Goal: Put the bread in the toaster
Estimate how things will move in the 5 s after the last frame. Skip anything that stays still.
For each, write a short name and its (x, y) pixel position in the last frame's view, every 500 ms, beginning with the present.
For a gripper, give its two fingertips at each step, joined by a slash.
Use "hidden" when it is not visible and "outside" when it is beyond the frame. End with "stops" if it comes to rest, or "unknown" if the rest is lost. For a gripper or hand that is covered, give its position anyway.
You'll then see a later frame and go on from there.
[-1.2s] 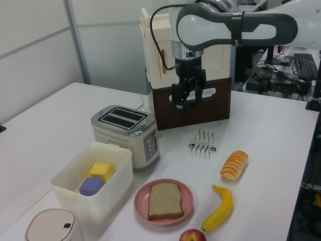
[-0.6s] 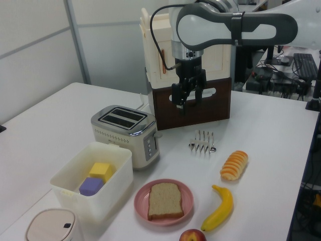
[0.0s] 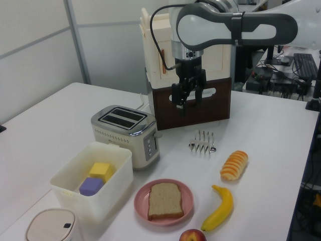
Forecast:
gripper: (198, 102)/(183, 114) (199, 102)/(183, 114) (202, 101)/(186, 111) (211, 96)/(199, 106) (211, 104)/(202, 115) (207, 120)/(201, 130) (204, 121)/(200, 128) (179, 98)/(174, 105) (149, 105)/(142, 111) (145, 115)/(135, 123) (169, 104)/(154, 116)

